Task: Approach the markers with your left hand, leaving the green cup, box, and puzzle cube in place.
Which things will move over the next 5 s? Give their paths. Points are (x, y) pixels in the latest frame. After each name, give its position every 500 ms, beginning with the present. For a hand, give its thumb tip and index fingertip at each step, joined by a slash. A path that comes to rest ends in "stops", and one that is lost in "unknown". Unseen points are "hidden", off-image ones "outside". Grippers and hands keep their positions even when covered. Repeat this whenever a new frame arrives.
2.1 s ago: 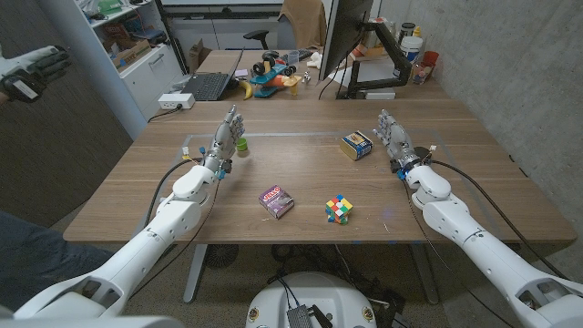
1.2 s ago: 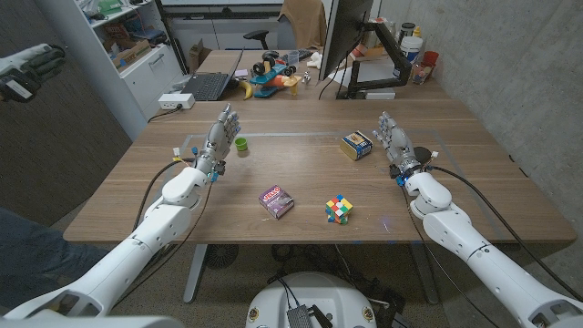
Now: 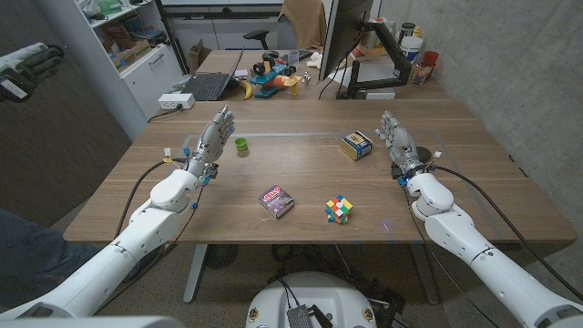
left robot hand: (221, 115)/(226, 106) (217, 115)/(222, 106) (212, 117)/(218, 108) (207, 119)/(214, 110) (203, 121)/(210, 112) (198, 123)/(205, 114) (193, 125)/(200, 116) (190, 126)/(197, 117) (188, 126)/(193, 117) (187, 125)/(190, 117) (187, 125)/(186, 118)

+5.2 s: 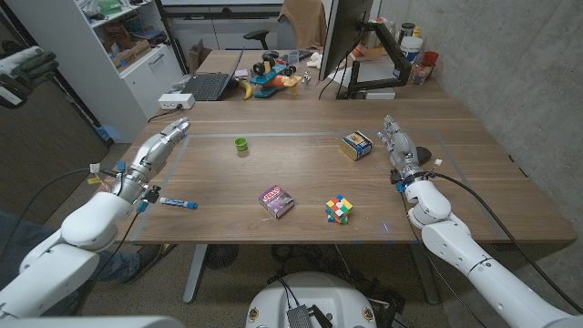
left robot hand: (187, 125)/(185, 118) (185, 126)/(182, 119) (184, 128)/(181, 121) (183, 132)/(179, 125) (185, 140)/(179, 133) (181, 143)/(175, 134) (177, 145)/(170, 135) (176, 148)/(167, 136) (175, 150)/(163, 136) (175, 153)/(160, 137) (178, 157)/(162, 139)

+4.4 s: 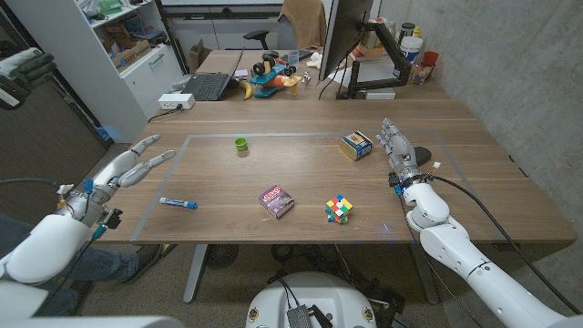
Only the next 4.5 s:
left robot hand: (174, 152)/(159, 137) (177, 156)/(161, 139) (180, 160)/(163, 141) (183, 165)/(166, 144) (184, 170)/(168, 147) (185, 172)/(169, 150) (187, 174)/(171, 154) (192, 176)/(177, 157) (196, 180)/(182, 162) (197, 183)/(184, 165)

